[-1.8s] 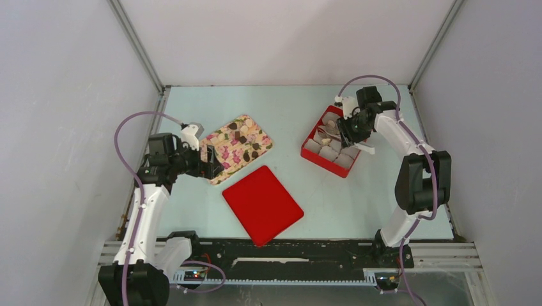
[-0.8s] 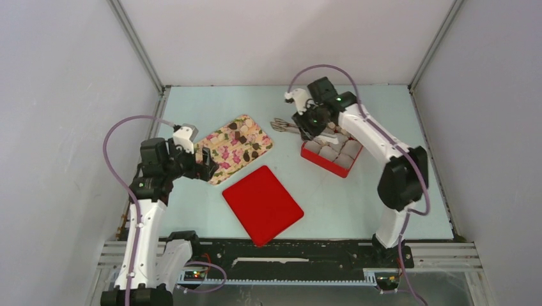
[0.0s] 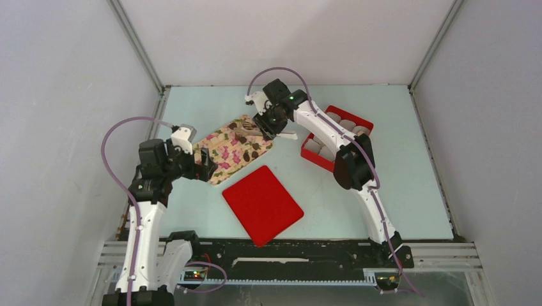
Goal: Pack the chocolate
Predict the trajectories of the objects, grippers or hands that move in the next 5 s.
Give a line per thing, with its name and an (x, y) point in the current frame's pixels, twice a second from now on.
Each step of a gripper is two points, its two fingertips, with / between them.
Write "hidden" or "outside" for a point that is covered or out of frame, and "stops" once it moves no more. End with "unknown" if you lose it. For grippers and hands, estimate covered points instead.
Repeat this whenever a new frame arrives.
metal tongs with white handle: (267, 133) (267, 136) (268, 134) (264, 136) (270, 132) (310, 135) (357, 144) (367, 146) (364, 146) (357, 145) (342, 143)
white chocolate: (245, 130) (245, 130) (245, 130) (243, 129) (246, 125) (285, 127) (332, 134) (342, 137) (338, 139) (337, 139) hidden
robot's left gripper: (194, 158)/(216, 165) (195, 159)/(216, 165) (194, 159)/(216, 165) (195, 159)/(216, 165) (196, 159)/(217, 166) (204, 163)/(223, 169) stops
robot's right gripper: (266, 140)/(271, 133) (266, 141)/(272, 135) (268, 138)/(273, 133) (265, 141)/(269, 136) (269, 138)/(273, 133) (318, 144)/(323, 139) (363, 151)/(370, 148) (362, 152)/(369, 149) (359, 153)/(366, 150) (356, 154)/(363, 150) (354, 154)/(362, 150)

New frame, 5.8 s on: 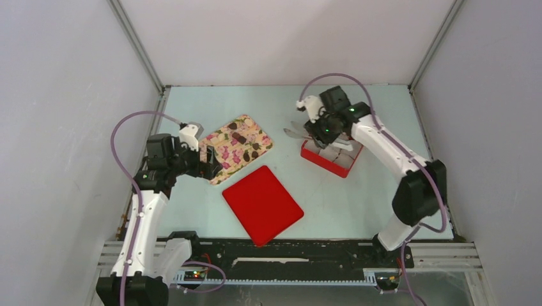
metal tongs with white handle: (318, 139) (279, 124) (271, 124) (271, 128) (273, 131) (275, 134) (289, 134) (342, 134) (365, 138) (370, 144) (373, 148)
white chocolate: (253, 129) (253, 129) (253, 129) (253, 129) (253, 129) (253, 128) (263, 124) (315, 121) (339, 122) (347, 134) (351, 142)
robot's right gripper: (318, 144)/(324, 137) (276, 126)/(281, 120) (270, 137)/(275, 130) (270, 134)/(274, 128) (271, 137)/(276, 131) (275, 139)/(278, 135) (279, 136)/(282, 132) (339, 142)/(343, 139) (364, 143)/(368, 140) (369, 153)/(374, 150) (372, 157)/(376, 153)

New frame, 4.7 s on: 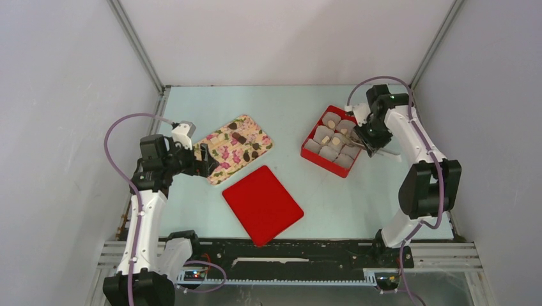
metal tongs with white handle: (373, 147) (373, 148) (371, 148) (370, 148) (366, 141) (367, 140) (388, 146) (390, 146) (389, 148) stops
white chocolate: (351, 140) (351, 144) (350, 146) (349, 151) (349, 151) (349, 151) (349, 151) (349, 151) (349, 152) (344, 159) (334, 158)
robot's left gripper: (197, 158)/(217, 162) (197, 158)/(218, 162) (197, 158)/(218, 162) (197, 158)/(218, 162) (197, 158)/(218, 162) (220, 163)/(238, 173) (285, 127)/(301, 135) (302, 137)/(317, 141) (304, 142)/(311, 145) (302, 145)/(303, 145) (296, 129)/(296, 129)
robot's right gripper: (371, 155)/(375, 152) (375, 156)/(379, 152) (376, 157)/(380, 153) (376, 157)/(381, 152) (373, 153)/(378, 147) (365, 148)/(370, 143) (380, 153)/(386, 150) (384, 151)/(391, 149) (381, 154)/(388, 152) stops

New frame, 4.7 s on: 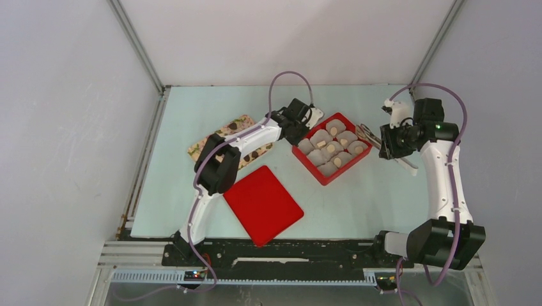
metal tongs with white handle: (387, 149) (386, 151) (385, 152) (364, 148) (309, 137) (268, 134) (267, 138) (276, 136) (314, 124) (329, 125) (329, 129)
red box with paper cups: (332, 149) (330, 141) stops
white chocolate: (331, 149) (328, 142) (327, 139) (327, 139) hidden hidden hidden (327, 139) stops
white chocolate: (337, 161) (330, 155) (327, 151) (327, 151) (327, 151) (327, 151) hidden (327, 151) stops
white chocolate: (321, 144) (320, 135) (320, 130) (320, 130) (320, 130) hidden hidden hidden (320, 130) stops
dark rectangular chocolate: hidden hidden hidden hidden (240, 138) (240, 138) (243, 135) (252, 133) (289, 117) (303, 121) (303, 126)
robot's left gripper: (298, 140)/(298, 140) (298, 122)/(298, 122) (296, 107)/(299, 117) (256, 106)/(270, 114) (184, 129)/(203, 133) (176, 155)/(198, 159) (178, 155)/(199, 158) (179, 155)/(200, 159) stops
robot's right gripper: (381, 155)/(387, 153) (380, 157)/(386, 155) (379, 157)/(385, 155) (369, 154)/(375, 151) (308, 141)/(312, 137) (268, 142)/(272, 136) (266, 145)/(271, 139) (272, 145)/(275, 141) (311, 124)/(315, 121) (329, 131)/(333, 129) (325, 137)/(329, 135)

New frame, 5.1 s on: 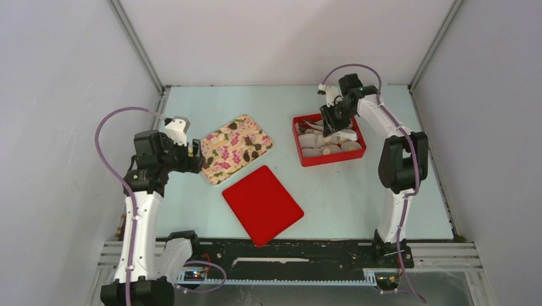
metal tongs with white handle: (329, 130) (331, 130) (333, 128) (322, 127) (284, 140) (272, 142) (279, 145) (286, 148) (286, 148) (285, 144) (284, 148)
robot's right gripper: (325, 136)/(329, 134) (326, 135)/(331, 133) (333, 133)/(338, 130) (317, 133)/(322, 129) (283, 146)/(288, 140) (271, 150)/(276, 144) (278, 154)/(283, 148) (285, 155)/(290, 148) (288, 159)/(293, 152) (286, 152)/(291, 145) (284, 157)/(288, 152)

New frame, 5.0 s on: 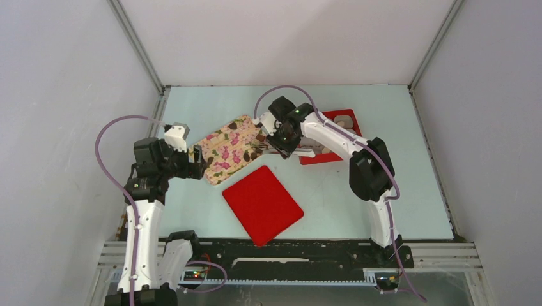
metal tongs with white handle: (284, 149) (295, 134) (323, 127) (330, 138) (333, 142) (332, 141) (328, 137) (294, 140) (270, 149) (272, 153) (273, 156)
brown square chocolate: (260, 138) (267, 129) (295, 118) (305, 131) (309, 137) (307, 138) (307, 139) hidden (307, 139) hidden hidden
robot's right gripper: (284, 157)/(288, 152) (295, 140)/(299, 136) (333, 142)/(338, 138) (332, 147)/(336, 143) (330, 149)/(334, 146) (329, 150)/(334, 146) (329, 143)/(336, 138) (289, 146)/(294, 139) (270, 158)/(274, 151) (271, 162)/(274, 156) (272, 164)/(275, 158)

